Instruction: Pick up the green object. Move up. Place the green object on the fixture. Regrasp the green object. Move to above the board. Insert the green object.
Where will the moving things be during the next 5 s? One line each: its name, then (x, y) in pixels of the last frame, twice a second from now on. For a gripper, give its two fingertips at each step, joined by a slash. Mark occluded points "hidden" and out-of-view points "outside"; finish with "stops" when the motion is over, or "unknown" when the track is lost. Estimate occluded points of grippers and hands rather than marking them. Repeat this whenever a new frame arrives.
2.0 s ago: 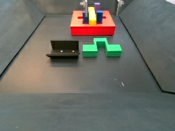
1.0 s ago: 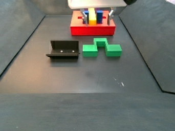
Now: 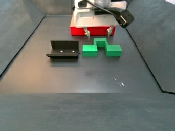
green arch-shaped block: (102, 48) (102, 48) (102, 48) (101, 48) (101, 48) (102, 48) (102, 40) (104, 37) (101, 37) (98, 26) (90, 16)
gripper: (89, 39)/(106, 38) (90, 43)/(106, 42) (90, 44)/(107, 43) (95, 43)/(102, 43) (94, 43)/(101, 42) (94, 43)/(102, 43) (94, 37)/(102, 37) (95, 33)/(103, 33) (94, 33)/(102, 33) (92, 21)/(100, 23) (84, 10)/(94, 12)

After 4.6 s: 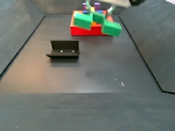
green arch-shaped block: (97, 23) (88, 14) (79, 9) (71, 10) (67, 11) (65, 11) (65, 10) (64, 11) (62, 19) (61, 26) (62, 31)
gripper: (91, 17)/(100, 19) (82, 8)/(93, 9) outside/(84, 1) outside outside outside outside outside (54, 6)/(65, 6) (54, 11)/(64, 11) (54, 21)/(63, 22)

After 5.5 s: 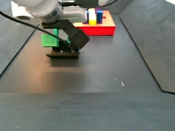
green arch-shaped block: (63, 36) (64, 38) (63, 40) (63, 42) (63, 44) stops
gripper: (57, 25)/(66, 25) (58, 27)/(67, 27) (58, 29)/(66, 29) (58, 31)/(67, 31) (53, 31)/(72, 30) (49, 10)/(71, 14) outside/(69, 2) outside outside stops

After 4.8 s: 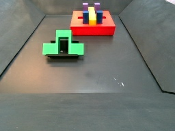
gripper: outside outside outside outside outside/(62, 3) (44, 16)/(65, 18) (47, 14)/(69, 14) (51, 21)/(71, 21) (52, 24)/(72, 23) (53, 30)/(72, 28) (55, 35)/(74, 33)

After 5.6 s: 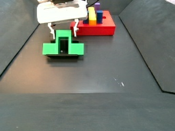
green arch-shaped block: (63, 44) (65, 43) (66, 42) (67, 39) (65, 24) hidden hidden hidden hidden hidden hidden
gripper: (55, 39)/(74, 37) (61, 38)/(69, 37) (61, 37)/(70, 36) (62, 37)/(71, 36) (61, 25)/(70, 24) outside outside outside outside outside outside

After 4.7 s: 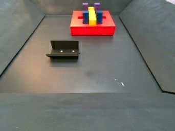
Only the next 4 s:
green arch-shaped block: hidden hidden (86, 0) (88, 1) (89, 2) (90, 4) (91, 4) (91, 5) (92, 5)

